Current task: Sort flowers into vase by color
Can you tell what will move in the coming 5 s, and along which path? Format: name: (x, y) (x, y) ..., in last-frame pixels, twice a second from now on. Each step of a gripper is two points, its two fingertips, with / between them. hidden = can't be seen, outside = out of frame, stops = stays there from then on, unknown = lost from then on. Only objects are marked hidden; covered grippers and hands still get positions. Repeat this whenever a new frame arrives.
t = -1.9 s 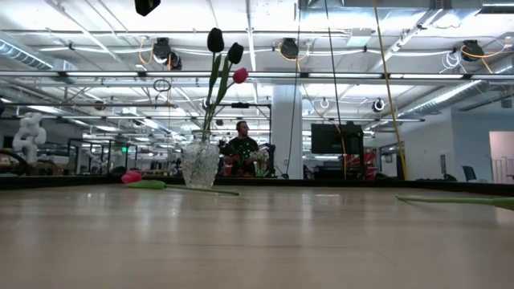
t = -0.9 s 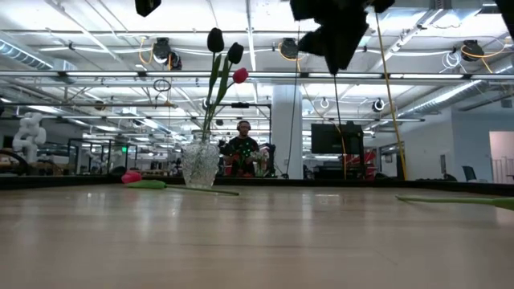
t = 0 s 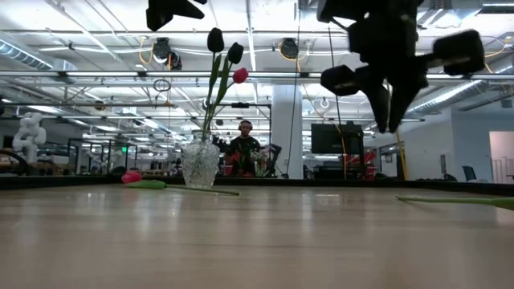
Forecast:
light pink tulip: (495, 202) (495, 202) (495, 202) (495, 211) (495, 204) (495, 202) (495, 202) (491, 205) (428, 193) (246, 92) (312, 29)
robot's left gripper: (202, 15)/(204, 1) (199, 12)/outside (197, 11)/outside stops
robot's right gripper: (389, 129)/(383, 130) (414, 160)/(392, 159) (468, 186)/(431, 184) (456, 212)/(441, 212) (396, 181)/(387, 180) (421, 157)/(399, 156) (475, 182)/(444, 181) (481, 218)/(457, 215) (407, 198)/(407, 198) (299, 111)/(299, 111) (355, 42)/(355, 42)

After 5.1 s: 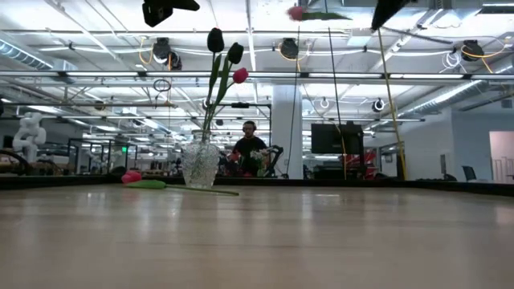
robot's right gripper: (370, 33)/(370, 33) outside outside outside outside outside outside outside outside outside outside

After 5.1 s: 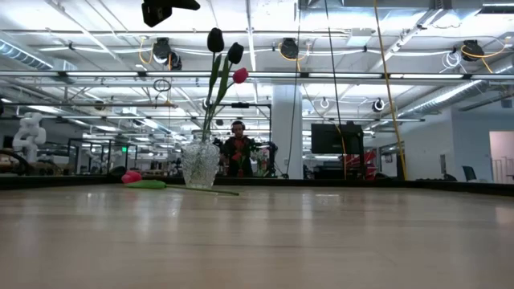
red tulip: (164, 185) (164, 185) (164, 185) (164, 185) (164, 185) (164, 185) (164, 185) (164, 185) (164, 185) (164, 185) (166, 118)
robot's left gripper: (198, 7)/outside (198, 7)/outside (198, 7)/outside (198, 9)/outside (186, 27)/(185, 15) (138, 71)/(139, 68) (137, 86)/(137, 78) (133, 93)/(134, 85) (127, 99)/(128, 91) (127, 99)/(128, 92) (129, 95)/(132, 85)
robot's right gripper: outside outside outside outside (279, 10)/(279, 10) (237, 97)/(238, 98) (206, 95)/(211, 98) (181, 146)/(193, 150) (196, 189)/(209, 190) (204, 202)/(204, 202) (195, 123)/(195, 123)

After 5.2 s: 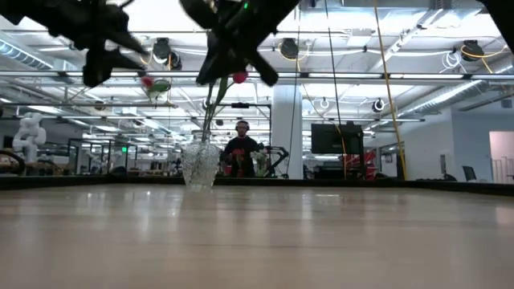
red tulip: (167, 85) (176, 30) (165, 6) (164, 4) (164, 3) (164, 1) (168, 7) (177, 23) (187, 40) (193, 66) (197, 81)
robot's left gripper: (144, 71)/(146, 58) (167, 15)/outside (170, 17)/(171, 2) (175, 8)/outside (176, 6)/outside outside outside (189, 43)/(189, 43) (196, 46)/(196, 46) (206, 75)/(206, 75) (210, 95)/(212, 94)
robot's right gripper: (200, 86)/(200, 86) (207, 29)/(207, 29) (202, 10)/(202, 10) (200, 7)/(200, 7) (197, 2)/(197, 2) (198, 4)/(198, 4) outside/(240, 6) outside/(267, 3) outside/(269, 12) stops

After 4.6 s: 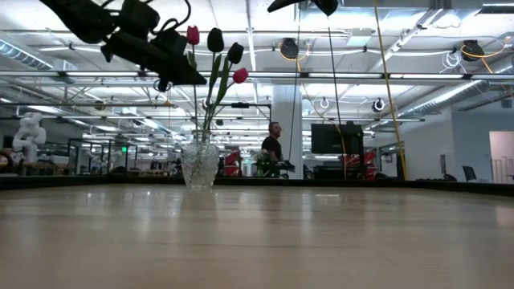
red tulip: (194, 72) (198, 83) (191, 83) (184, 83) stops
robot's left gripper: (206, 79)/(206, 79) (211, 95)/(212, 93) (209, 89)/(213, 83) (185, 67)/(189, 58) (160, 80)/(164, 74) (167, 39)/(160, 17) (158, 30)/(140, 6) (128, 19)/outside (122, 26)/(96, 4) (118, 38)/(89, 17) (133, 60)/(116, 44)
robot's right gripper: outside/(268, 11) outside/(270, 12) outside/(270, 13) (261, 2)/(272, 14) (261, 2)/(272, 14) (267, 8)/(278, 19) (306, 48)/(311, 57) (329, 37)/(329, 53) (332, 29)/(332, 44) (329, 36)/(331, 51) (329, 36)/(331, 51)

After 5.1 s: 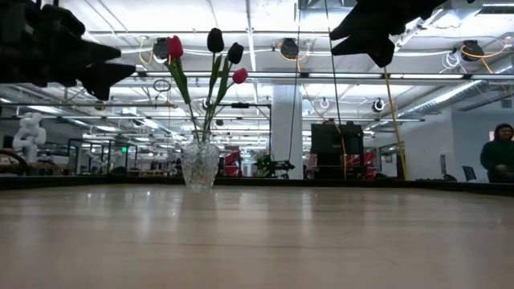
robot's left gripper: (134, 66)/(118, 50) (133, 75)/(117, 60) stops
robot's right gripper: (330, 37)/(331, 51) (336, 55)/(335, 66) (381, 66)/(374, 81) (403, 69)/(395, 84) stops

